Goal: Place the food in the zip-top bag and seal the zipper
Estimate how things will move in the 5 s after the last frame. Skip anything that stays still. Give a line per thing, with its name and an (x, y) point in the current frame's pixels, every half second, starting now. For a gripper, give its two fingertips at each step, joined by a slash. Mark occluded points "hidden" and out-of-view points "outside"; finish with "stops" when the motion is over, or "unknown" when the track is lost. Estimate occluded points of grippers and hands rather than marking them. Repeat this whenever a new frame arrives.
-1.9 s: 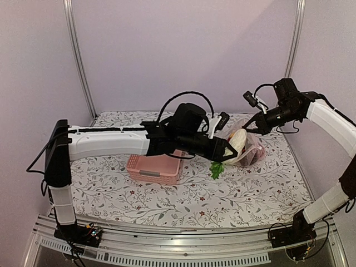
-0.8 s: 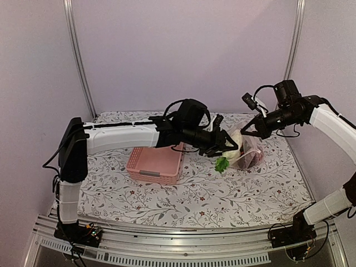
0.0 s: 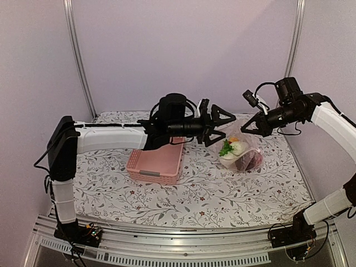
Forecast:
white radish with green leaves: (235, 148) (226, 159) (226, 159) (219, 164) (209, 171) (199, 178) (196, 178) (197, 174) (208, 174) stops
clear zip-top bag: (240, 147) (231, 149) (231, 151) (227, 158) (220, 169) (213, 180) (211, 180) (212, 175) (219, 178) stops
dark purple fruit: (245, 162) (237, 171) (237, 172) (235, 175) (231, 179) (228, 183) (224, 180) (220, 174) (229, 181) stops
red apple: (229, 146) hidden (214, 169) (213, 177) (212, 191) (211, 204) (208, 205) (206, 198) (212, 197) stops
orange fruit: hidden (224, 176) (224, 178) (225, 184) (226, 192) (227, 201) (226, 200) (224, 196) (228, 201) stops
pinkish red fruit: (256, 160) (245, 175) (245, 175) (242, 181) (238, 189) (234, 197) (234, 194) (234, 186) (237, 195) stops
yellow fruit: (234, 142) hidden hidden hidden hidden (211, 225) (210, 219) (208, 210) stops
robot's left gripper: (225, 135)/(235, 118) (210, 124)/(227, 144) (232, 137)/(238, 158) (235, 155)/(239, 167) (238, 158)/(238, 158) (230, 135)/(230, 135) (228, 146)/(228, 146) (225, 143)/(226, 144) (224, 160)/(224, 162) stops
robot's right gripper: (242, 130)/(242, 130) (243, 123)/(243, 123) (241, 127)/(241, 127) (242, 131)/(242, 131) (241, 132)/(241, 131) (253, 116)/(252, 110) (251, 125)/(250, 117) (245, 128)/(243, 122) (240, 137)/(238, 131) (243, 138)/(241, 130) (250, 144)/(247, 134)

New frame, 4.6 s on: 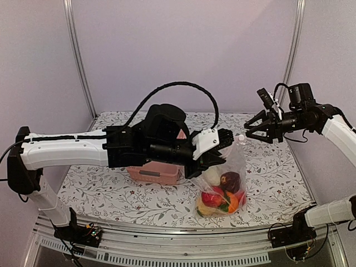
white radish with green leaves: (210, 173) (210, 173) (210, 173) (210, 172) (214, 158) (215, 154) (215, 155) stops
clear zip-top bag: (220, 178) (220, 178) (220, 178) (220, 176) (222, 162) (222, 156) (221, 158) stops
dark purple fruit: (230, 182) (230, 182) (230, 182) (230, 181) (235, 172) (237, 168) (237, 169) stops
red apple: (213, 197) (213, 197) (213, 197) (213, 196) (212, 184) (212, 180) (213, 181) stops
orange fruit: (229, 202) (229, 202) (229, 202) (228, 202) (227, 190) (227, 186) (228, 187) stops
pinkish red fruit: (238, 197) (238, 197) (238, 197) (238, 197) (243, 189) (244, 185) (245, 185) stops
yellow fruit: (206, 207) (206, 207) (206, 207) (206, 207) (210, 193) (211, 187) stops
robot's left gripper: (224, 159)/(224, 161) (224, 160)/(224, 162) (224, 160)/(224, 162) (223, 158)/(223, 161) (202, 131)/(208, 143) (205, 105)/(217, 124) (224, 109)/(234, 129) (233, 119)/(237, 131) (240, 122)/(243, 130) (241, 122)/(243, 127) (242, 124)/(243, 129)
robot's right gripper: (247, 134)/(245, 127) (248, 146)/(244, 135) (243, 148)/(240, 140) (239, 144)/(238, 142) (244, 131)/(244, 131) (242, 130)/(242, 130) (242, 132)/(242, 132) (243, 135)/(243, 135) stops

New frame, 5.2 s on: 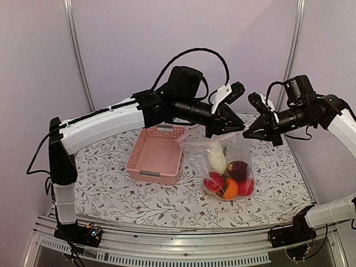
white radish with green leaves: (217, 156) (215, 156) (217, 154) (219, 152) (217, 150) (216, 148) (216, 146) (217, 135) (216, 121) (215, 162) (215, 171)
clear zip-top bag: (221, 159) (220, 159) (223, 154) (226, 150) (225, 147) (225, 146) (224, 143) (225, 133) (224, 121) (220, 158) (221, 163)
dark purple fruit: (239, 171) (238, 169) (240, 163) (243, 158) (241, 154) (240, 153) (240, 151) (239, 141) (235, 126) (230, 161) (231, 168)
red apple: (214, 182) (215, 183) (219, 180) (224, 176) (223, 174) (222, 172) (221, 169) (220, 157) (214, 134) (207, 150) (209, 153)
orange fruit: (230, 189) (231, 187) (235, 182) (239, 177) (238, 173) (237, 171) (236, 169) (234, 157) (227, 135) (225, 149) (226, 153)
pinkish red fruit: (245, 187) (245, 184) (248, 177) (250, 171) (248, 166) (247, 165) (246, 164) (245, 154) (237, 131) (234, 139) (236, 143)
yellow fruit: (212, 189) (213, 189) (218, 186) (222, 184) (221, 181) (220, 179) (220, 177) (219, 164) (213, 135) (208, 137) (211, 139)
robot's left gripper: (243, 125)/(243, 128) (242, 125)/(243, 127) (238, 121)/(238, 122) (220, 123)/(221, 124) (200, 130)/(200, 131) (186, 135)/(186, 136) (180, 133)/(180, 134) (192, 113)/(192, 114) (193, 117)/(194, 118) (172, 123)/(179, 140) (116, 93)/(138, 100)
robot's right gripper: (244, 135)/(244, 135) (244, 134)/(244, 134) (247, 126)/(247, 126) (252, 118)/(252, 118) (253, 114)/(253, 114) (251, 112)/(251, 112) (250, 111)/(250, 111) (248, 96)/(248, 96) (254, 120)/(255, 116) (262, 135)/(263, 123) (265, 97)/(282, 92)

